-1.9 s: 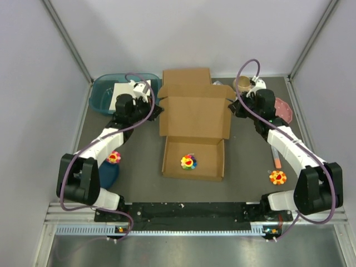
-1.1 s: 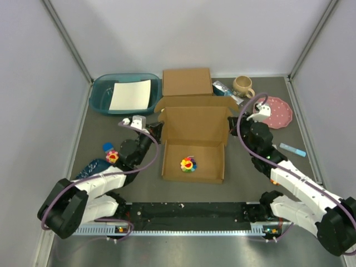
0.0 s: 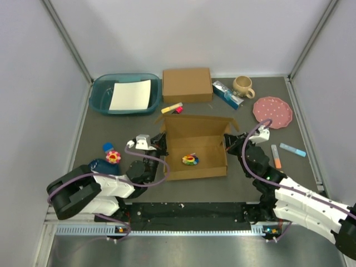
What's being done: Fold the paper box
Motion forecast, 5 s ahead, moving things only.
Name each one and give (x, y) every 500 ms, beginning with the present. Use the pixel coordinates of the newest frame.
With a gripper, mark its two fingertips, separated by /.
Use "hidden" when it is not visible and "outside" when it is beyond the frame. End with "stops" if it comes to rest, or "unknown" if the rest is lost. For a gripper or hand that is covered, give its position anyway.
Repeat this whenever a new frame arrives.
brown cardboard box with flaps: (196, 147) (196, 151) (195, 152) (190, 149) (190, 150) (189, 147) (190, 150) (191, 152) (189, 151) (189, 152) (185, 151)
rainbow flower toy: (190, 160) (190, 161) (188, 159) (180, 155) (186, 157) (185, 154) stops
robot's left gripper: (166, 132)/(166, 132) (165, 135)/(165, 135) (165, 135)/(165, 135) (164, 127)/(164, 127) (160, 129)/(160, 129) (163, 125)/(163, 125) (165, 129)/(165, 129) (160, 138)/(160, 138) (156, 147)/(157, 147) (153, 152)/(155, 152) (132, 153)/(135, 151)
robot's right gripper: (225, 134)/(225, 134) (224, 142)/(224, 142) (225, 146)/(225, 146) (226, 149)/(226, 149) (224, 149)/(224, 149) (221, 148)/(221, 148) (222, 148)/(222, 148) (223, 152)/(226, 151) (228, 152)/(240, 149) (227, 133)/(239, 130) (196, 135)/(206, 130)

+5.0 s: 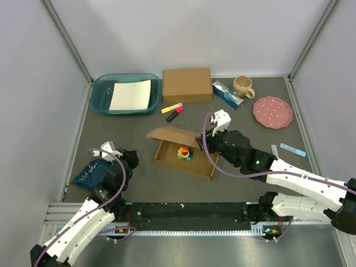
brown cardboard box with flaps: (185, 151) (187, 153) (189, 153) (191, 155) (192, 157) (194, 159) (195, 164) (193, 165) (193, 160) (198, 151) (199, 150)
robot's left gripper: (131, 152)/(134, 150) (135, 142)/(138, 140) (152, 138)/(156, 137) (164, 142)/(164, 142) (163, 143)/(166, 142) (168, 143)/(170, 143) (172, 144)/(173, 144) (168, 146)/(169, 146) (168, 147)/(168, 147) (170, 143)/(170, 143) (169, 144)/(170, 144)
robot's right gripper: (197, 137)/(206, 132) (206, 157)/(213, 153) (207, 159)/(214, 155) (207, 159)/(215, 156) (206, 160)/(217, 156) (208, 160)/(219, 157) (213, 152)/(226, 149) (218, 161)/(236, 163) (210, 161)/(226, 164) (211, 142)/(227, 145) (214, 143)/(229, 145)

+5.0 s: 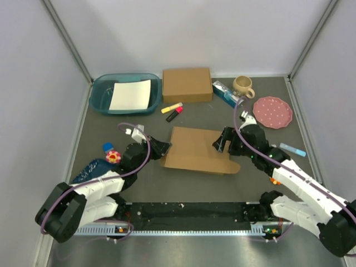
brown cardboard box with flaps: (199, 150) (199, 153) (200, 155) (202, 157) (203, 159) (202, 160) (202, 162) (203, 163) (202, 164) (202, 165) (201, 167)
robot's left gripper: (169, 144)/(170, 144) (168, 147)/(169, 146) (167, 149)/(168, 149) (168, 151)/(169, 151) (172, 156)/(175, 154) (168, 158)/(173, 156) (172, 161)/(176, 158) (174, 165)/(177, 161) (166, 157)/(171, 155) (152, 143)/(158, 142) (178, 168)/(181, 167)
robot's right gripper: (214, 144)/(229, 146) (213, 155)/(224, 157) (214, 156)/(226, 159) (219, 155)/(234, 157) (216, 157)/(231, 159) (216, 157)/(231, 159) (216, 157)/(231, 160) (216, 157)/(231, 159) (218, 158)/(233, 161) (226, 143)/(235, 144) (221, 164)/(221, 164)

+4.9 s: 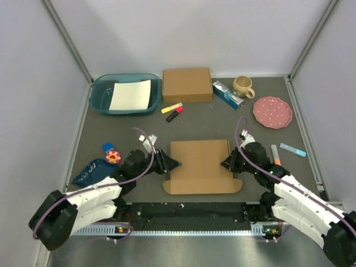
brown cardboard box with flaps: (201, 167) (201, 167) (201, 167) (198, 161) (195, 154) (193, 150) (193, 150) (193, 150) (193, 150) stops
robot's left gripper: (178, 163)/(181, 162) (175, 166)/(178, 166) (159, 147)/(168, 146) (164, 162)/(173, 161) (165, 146)/(171, 144) (159, 142)/(167, 139) (164, 149)/(169, 147) (153, 141)/(158, 138) (158, 149)/(158, 149) (163, 147)/(163, 147) (164, 147)/(164, 147)
robot's right gripper: (221, 163)/(221, 163) (219, 162)/(219, 162) (221, 149)/(235, 151) (217, 159)/(231, 162) (209, 143)/(220, 146) (213, 144)/(225, 146) (214, 148)/(225, 150) (228, 146)/(230, 146) (227, 152)/(227, 152) stops

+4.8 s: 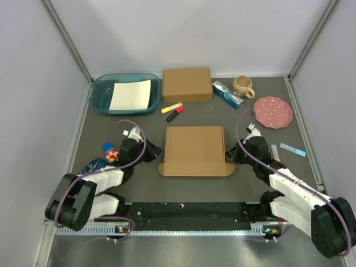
robot's left gripper: (164, 150)/(164, 150) (164, 145)/(164, 145) (163, 146)/(163, 146) (163, 145)/(163, 145) (162, 139)/(162, 139) (161, 143)/(162, 143) (161, 148)/(161, 148) (160, 151)/(161, 150) (162, 149)/(163, 148) (162, 142)/(164, 141) (162, 149)/(163, 148)
robot's right gripper: (225, 153)/(225, 153) (229, 150)/(229, 150) (231, 145)/(231, 146) (230, 148)/(233, 150) (229, 150)/(235, 153) (229, 144)/(236, 147) (229, 141)/(237, 145) (229, 148)/(239, 153) (227, 156)/(238, 160) stops

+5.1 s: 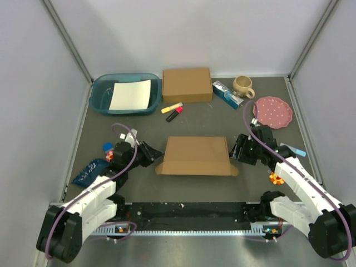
brown cardboard box with flaps: (197, 156) (196, 166) (196, 166) (196, 166) (195, 166) (195, 166) (196, 165) (197, 155) (199, 157) stops
robot's left gripper: (163, 154)/(164, 153) (156, 152)/(159, 151) (156, 158)/(156, 158) (162, 158)/(162, 158) (162, 160)/(162, 160) (164, 164)/(164, 164) (165, 166)/(165, 166) (164, 161)/(164, 161) (164, 149)/(164, 149) (165, 153)/(165, 153) (150, 153)/(154, 152)
robot's right gripper: (228, 155)/(238, 159) (235, 153)/(241, 155) (232, 169)/(232, 169) (227, 168)/(227, 168) (227, 170)/(227, 170) (226, 171)/(226, 171) (227, 170)/(227, 170) (230, 153)/(230, 153) (233, 155)/(233, 155) (232, 162)/(232, 162) (239, 155)/(242, 156)

